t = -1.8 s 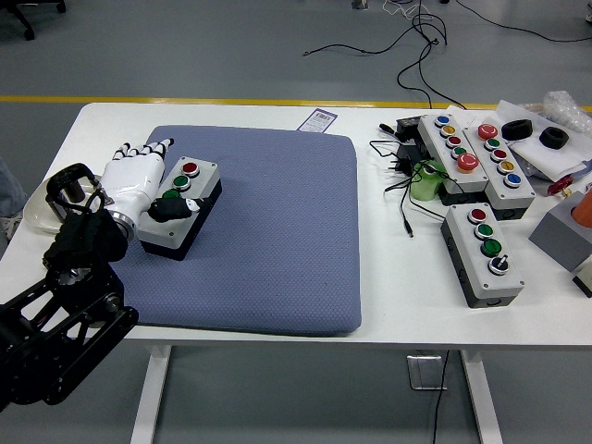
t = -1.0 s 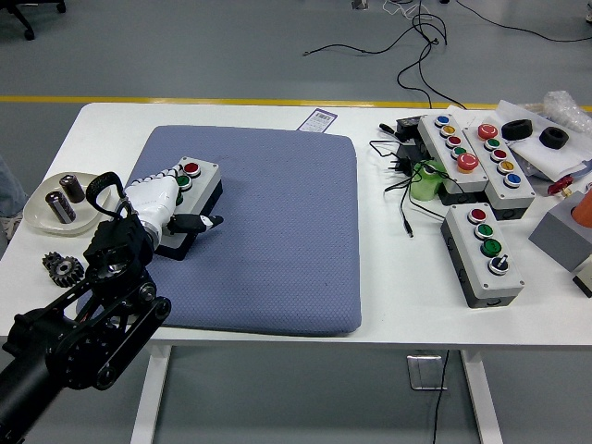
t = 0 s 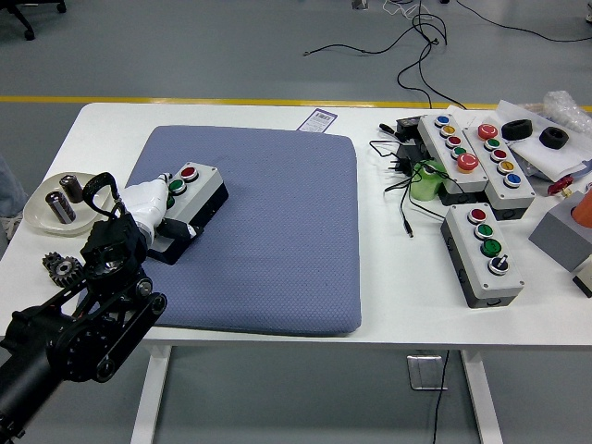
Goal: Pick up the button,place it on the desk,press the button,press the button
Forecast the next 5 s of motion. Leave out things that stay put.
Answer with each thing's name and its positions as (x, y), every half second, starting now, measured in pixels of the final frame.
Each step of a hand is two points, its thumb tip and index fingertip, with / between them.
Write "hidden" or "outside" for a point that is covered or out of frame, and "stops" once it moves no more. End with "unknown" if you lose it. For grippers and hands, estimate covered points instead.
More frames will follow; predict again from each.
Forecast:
grey push-button box: (182, 212) (169, 205) (181, 197) (216, 204) (249, 221) (257, 233) (248, 237) (242, 239) stops
white five-fingered robot hand: (202, 230)/(170, 175) (188, 224)/(154, 171) (197, 217)/(170, 161) (225, 228)/(217, 167) (250, 250)/(264, 186) (257, 261)/(277, 199) (247, 266)/(271, 206) (244, 265)/(268, 203) (255, 241)/(266, 167) (255, 180)/(251, 142) (253, 172)/(245, 171)

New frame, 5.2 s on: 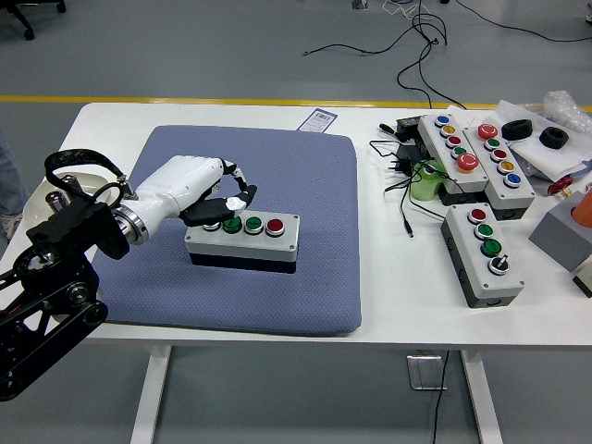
white five-fingered robot hand: (254, 188)/(246, 192) (258, 204)/(251, 212) (262, 215)/(254, 221) (265, 221)/(256, 224) (269, 215)/(261, 219) (287, 216)/(279, 219) (285, 222)/(277, 224) (280, 209)/(274, 209) (258, 127)/(263, 117) (166, 103)/(177, 94) (124, 98)/(138, 93)

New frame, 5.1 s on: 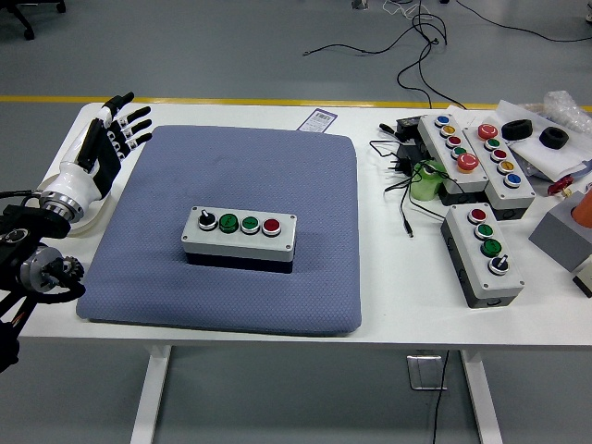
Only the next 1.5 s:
white five-fingered robot hand: (117, 98)/(132, 94) (117, 104)/(134, 102) (124, 108)/(147, 109) (130, 112)/(153, 115)

